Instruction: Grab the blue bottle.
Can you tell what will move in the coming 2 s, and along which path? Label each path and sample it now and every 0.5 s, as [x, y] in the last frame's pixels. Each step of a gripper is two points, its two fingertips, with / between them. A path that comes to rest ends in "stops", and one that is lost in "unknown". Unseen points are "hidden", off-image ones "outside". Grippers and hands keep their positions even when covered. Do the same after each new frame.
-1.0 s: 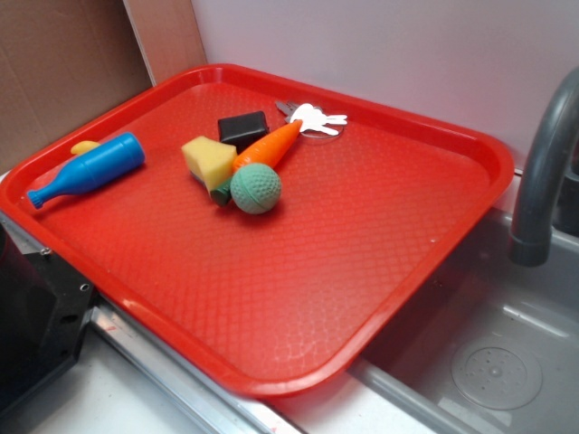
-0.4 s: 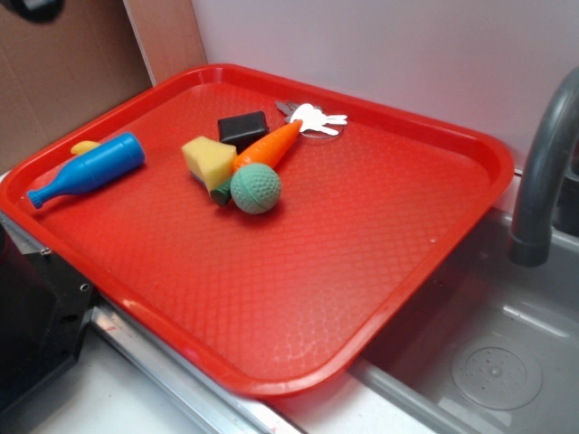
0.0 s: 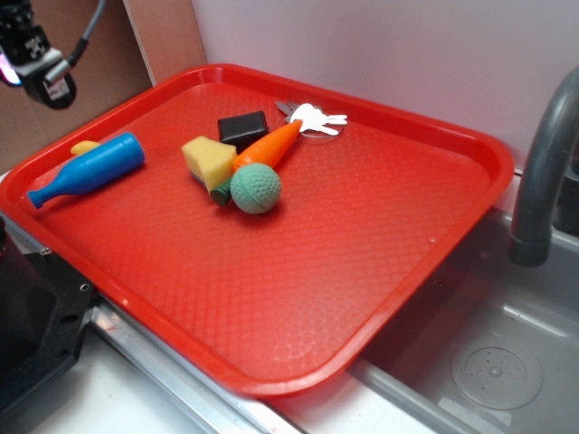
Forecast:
blue plastic bottle: [91, 169] [92, 170] [92, 171] [97, 150] [105, 114]
yellow rubber duck: [90, 154] hidden hidden hidden [106, 166]
robot's right gripper: [32, 79]/[67, 97] [53, 126]/[79, 149] [114, 158]/[141, 185] [138, 177]/[162, 202] [146, 142]/[168, 164]

